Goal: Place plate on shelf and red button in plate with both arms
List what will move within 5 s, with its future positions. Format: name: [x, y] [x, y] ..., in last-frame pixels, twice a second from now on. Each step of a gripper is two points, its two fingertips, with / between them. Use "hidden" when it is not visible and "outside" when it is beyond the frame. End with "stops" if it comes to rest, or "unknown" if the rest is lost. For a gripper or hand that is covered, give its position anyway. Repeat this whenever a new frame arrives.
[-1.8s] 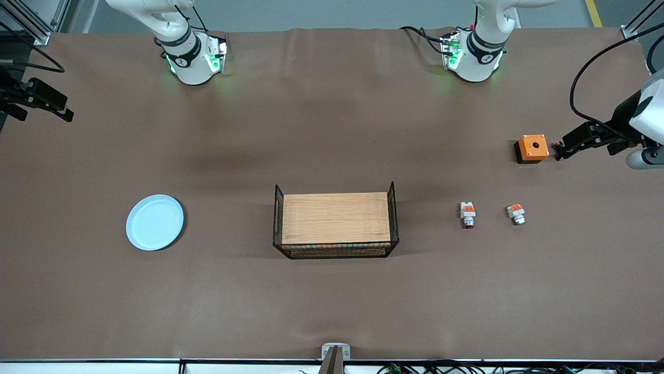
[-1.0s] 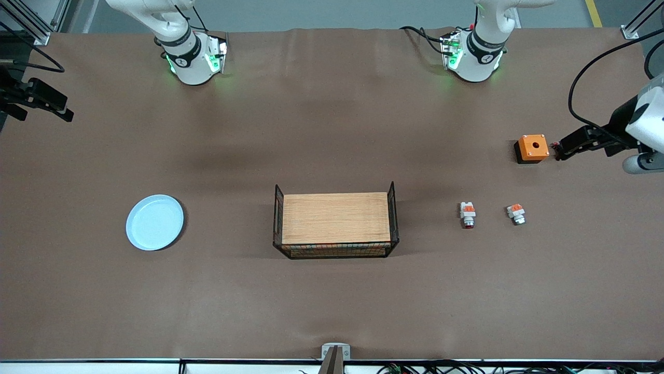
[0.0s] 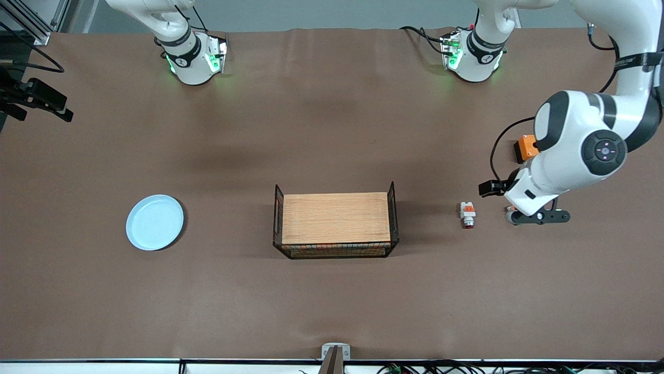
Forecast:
red push button: [468, 214] [468, 214] [468, 214] [468, 214] [468, 214] [467, 215] [468, 219] [479, 227] [496, 234] [511, 236] [532, 224]
robot's left gripper: [484, 194]/[516, 194] [469, 200]/[500, 200] [458, 210]/[486, 210] [454, 212]/[481, 212] [453, 214]/[475, 214] [458, 215]/[470, 215] [459, 218]/[471, 218] [469, 227]/[481, 226] [488, 234]/[500, 233] [500, 240]/[513, 238] [519, 225]/[533, 224]
robot's right gripper: [27, 117]/[70, 118] [23, 117]/[67, 119] [19, 116]/[64, 119] [28, 131]/[70, 134] [43, 160]/[81, 164] [64, 195]/[97, 198] [89, 209]/[118, 211] [104, 218]/[130, 219] [113, 221]/[138, 222] [117, 221]/[140, 222] [124, 220]/[141, 221]

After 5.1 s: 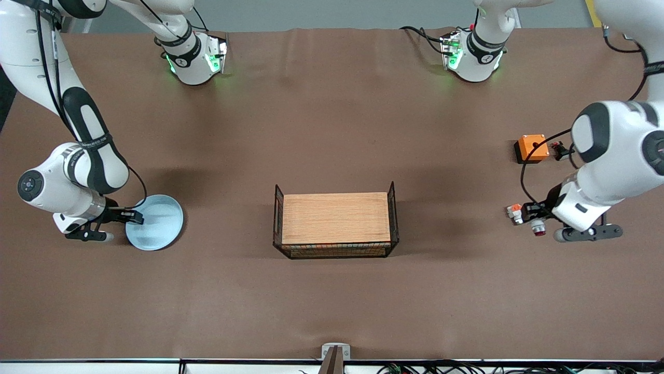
light blue plate: [155, 222] [156, 223] [155, 223] [148, 197] [170, 178] [239, 178] [295, 182] [318, 189] [328, 199] [332, 205] [332, 209]
red push button: [536, 220] [554, 216] [557, 216] [535, 207] [498, 192] [464, 177] [443, 173] [428, 176] [411, 187] [394, 197] [386, 203]
robot's left gripper: [523, 221]/[537, 220] [540, 216]/[556, 214] [543, 216]/[558, 214] [528, 209]/[543, 206] [486, 194]/[500, 189] [450, 184]/[461, 174] [435, 181]/[442, 168] [422, 186]/[426, 172] [403, 195]/[405, 180] [393, 206]/[393, 191] [381, 213]/[381, 198]
robot's right gripper: [125, 220]/[140, 221] [131, 222]/[133, 222] [126, 219]/[127, 219] [116, 187]/[117, 187] [142, 146]/[143, 147] [233, 143]/[233, 144] [295, 146]/[295, 147] [320, 158]/[320, 159] [328, 167]/[328, 168] [337, 175]/[337, 176] [334, 179]/[334, 180]

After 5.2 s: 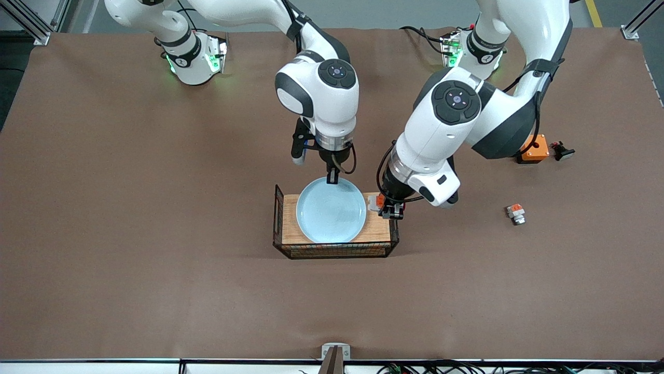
red push button: [385, 206] [385, 207] [385, 207] [384, 207] [384, 208] [383, 208] [372, 205] [358, 206] [348, 210] [337, 214] [334, 216]
robot's left gripper: [382, 214]/[381, 199] [382, 216]/[382, 201] [382, 216]/[382, 201] [382, 216]/[382, 201] [382, 217]/[382, 202] [382, 218]/[382, 203] [371, 213]/[372, 198] [343, 213]/[345, 199] [330, 217]/[332, 204] [327, 223]/[328, 210] [328, 224]/[329, 212]
robot's right gripper: [333, 181]/[333, 182] [333, 177]/[332, 189] [333, 170]/[331, 197] [332, 180]/[330, 207] [338, 170]/[333, 198] [329, 161]/[325, 190] [290, 162]/[294, 195] [238, 168]/[249, 202] [162, 172]/[186, 201] [88, 172]/[122, 189] [57, 177]/[96, 187]

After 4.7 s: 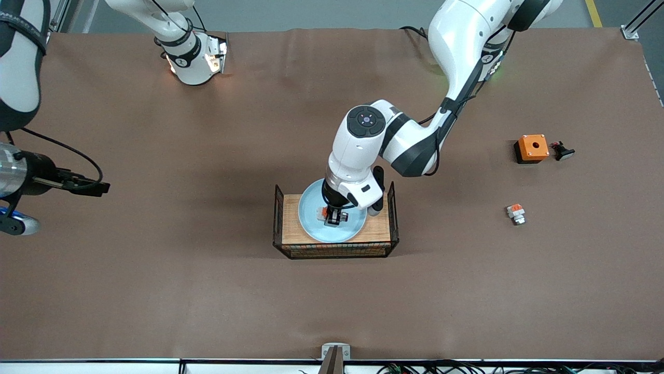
robot's left gripper: [327, 224]/[329, 211] [328, 225]/[330, 211] [327, 233]/[331, 204] [345, 226]/[349, 196] [393, 207]/[402, 173] [457, 179]/[476, 146] [516, 161]/[543, 134] [550, 151]/[584, 134] [556, 153]/[596, 146] [560, 155]/[601, 150] [574, 165]/[617, 163]
robot's right gripper: [70, 175]/[107, 187] [54, 179]/[95, 184] [48, 180]/[90, 184] [46, 167]/[88, 171] [39, 138]/[85, 140] [37, 135]/[81, 137] [32, 138]/[76, 142] [29, 133]/[71, 137] stops

